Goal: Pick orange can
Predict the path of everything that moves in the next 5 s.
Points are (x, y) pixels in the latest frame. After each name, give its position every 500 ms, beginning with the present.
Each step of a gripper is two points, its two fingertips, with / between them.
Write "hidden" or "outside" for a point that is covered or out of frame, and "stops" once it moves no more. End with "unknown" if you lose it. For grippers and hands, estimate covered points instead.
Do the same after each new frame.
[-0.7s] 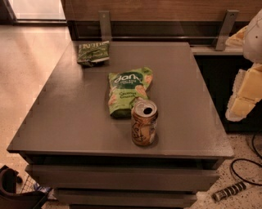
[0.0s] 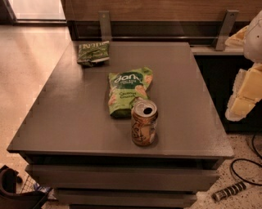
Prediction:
robot gripper: (226, 42)/(229, 117) (207, 52)/(215, 126) (187, 62)/(200, 135) (170, 70)/(183, 141) (163, 70)/(173, 142) (164, 72)/(172, 142) (163, 76)/(169, 142) (158, 83)/(163, 144) (149, 93)/(155, 152) (143, 99)/(147, 142) (142, 105)/(143, 135)

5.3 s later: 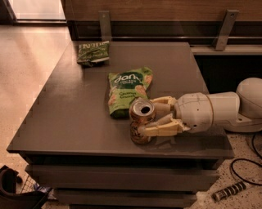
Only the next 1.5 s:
orange can: (142, 122) (142, 119) (145, 96) (146, 78)
robot gripper: (141, 109)/(140, 130) (141, 106)/(140, 128) (143, 83)/(142, 106) (145, 64)/(144, 87)

